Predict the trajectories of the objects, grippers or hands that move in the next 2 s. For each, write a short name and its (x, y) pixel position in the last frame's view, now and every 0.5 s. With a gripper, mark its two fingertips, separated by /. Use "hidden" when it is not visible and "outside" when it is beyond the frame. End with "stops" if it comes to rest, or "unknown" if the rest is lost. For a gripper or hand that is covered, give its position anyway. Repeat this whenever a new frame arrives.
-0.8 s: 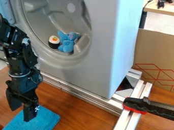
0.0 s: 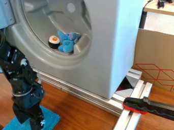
blue cloth: (31, 124) (31, 123) (26, 110) (17, 102) (10, 101)
black robot gripper: (22, 122)/(36, 129) (25, 124)/(38, 129) (21, 111)/(33, 118) (11, 103)/(24, 109) (2, 102)/(15, 108)

